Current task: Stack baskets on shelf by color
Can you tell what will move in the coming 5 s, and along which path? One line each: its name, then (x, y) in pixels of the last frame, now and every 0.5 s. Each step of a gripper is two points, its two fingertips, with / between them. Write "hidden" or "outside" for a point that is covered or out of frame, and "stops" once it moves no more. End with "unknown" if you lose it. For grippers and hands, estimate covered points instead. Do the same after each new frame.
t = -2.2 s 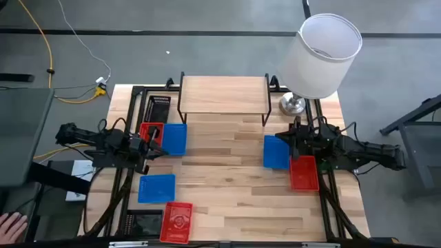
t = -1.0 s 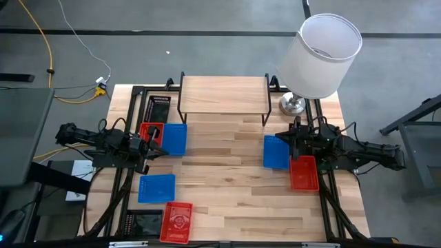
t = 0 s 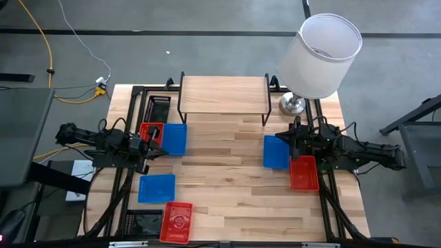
robot's left gripper: (169, 154)/(169, 154) (169, 154)/(169, 154) (169, 154)/(169, 154) (169, 154)/(169, 154) (169, 154)/(169, 154) (169, 154)/(169, 154) (169, 154)/(169, 154) (167, 152)/(167, 152) (163, 142)/(163, 143) (181, 140)/(181, 150) (178, 149)/(178, 162)

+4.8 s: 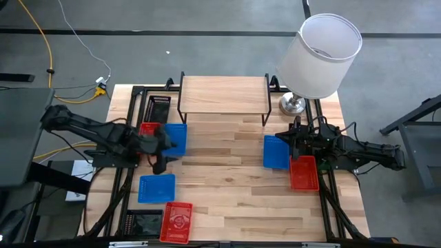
blue plastic basket: (174, 139) (174, 139) (174, 139) (174, 139) (174, 142) (179, 144) (190, 150) (195, 145) (191, 124) (193, 110) (196, 96)
robot's left gripper: (178, 148)/(178, 160) (178, 149)/(178, 161) (174, 153)/(174, 164) (173, 152)/(173, 162) (171, 159)/(171, 161) (175, 161)/(175, 161) (183, 167)/(183, 167) (188, 161)/(188, 161) (189, 138)/(189, 138) (194, 126)/(194, 126) (194, 113)/(194, 113)

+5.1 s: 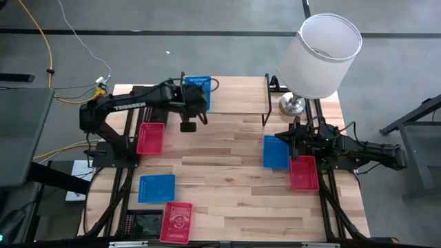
robot's left gripper: (196, 110)/(196, 110) (195, 104)/(195, 104) (191, 99)/(191, 99) (189, 103)/(189, 103) (187, 101)/(187, 105) (181, 94)/(182, 104) (175, 105)/(175, 114) (172, 126)/(170, 136) (175, 138)/(173, 147) (178, 140)/(176, 148) (178, 139)/(176, 147)

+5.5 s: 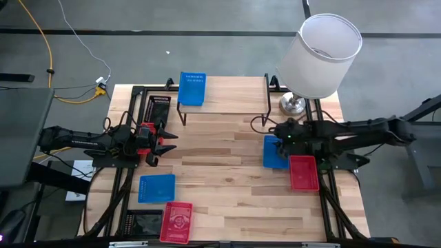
blue plastic basket: (276, 152) (276, 152) (254, 156) (212, 132) (206, 112) (201, 92) (195, 72) (198, 81) (201, 85) (201, 87) (198, 91)
robot's right gripper: (272, 143)/(275, 136) (273, 142)/(275, 135) (255, 141)/(256, 141) (216, 111)/(216, 111) (194, 78)/(194, 78) (201, 62)/(201, 62) (200, 58)/(200, 58) (202, 66)/(202, 66) (203, 70)/(203, 70) (203, 70)/(203, 70) (202, 73)/(203, 65)

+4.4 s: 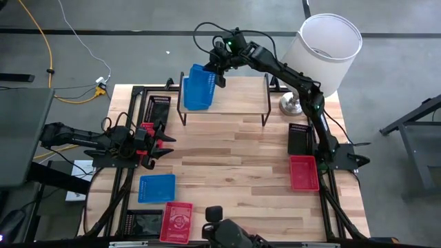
blue plastic basket: (201, 85) (198, 91) (198, 91) (198, 91) (198, 92) (198, 93) (198, 94) (197, 93) (193, 93) stops
robot's right gripper: (203, 70)/(203, 70) (202, 73)/(202, 67) (205, 79)/(205, 76) (194, 68)/(194, 68) (201, 70)/(201, 70) (216, 85)/(216, 85) (219, 88)/(219, 88) (212, 94)/(212, 94) (206, 91)/(206, 91) (204, 96)/(204, 96) (226, 109)/(226, 109)

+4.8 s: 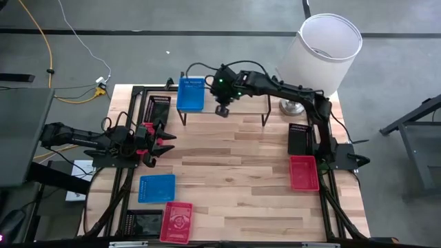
blue plastic basket: (156, 188) (156, 188) (156, 188) (156, 188) (156, 188) (158, 182) (166, 151) (173, 119) (182, 93) (191, 88) (187, 86)
robot's left gripper: (176, 138)/(175, 146) (176, 139)/(175, 147) (176, 140)/(174, 148) (182, 148)/(179, 156) (171, 166)/(169, 177) (160, 172)/(158, 183) (160, 175)/(159, 176) (175, 130)/(175, 130) (171, 86)/(171, 86) (182, 85)/(182, 85) (176, 86)/(176, 86)
robot's right gripper: (216, 102)/(216, 102) (241, 127)/(241, 127) (256, 157)/(256, 157) (256, 158)/(256, 158) (255, 157)/(255, 157) (255, 156)/(255, 156) stops

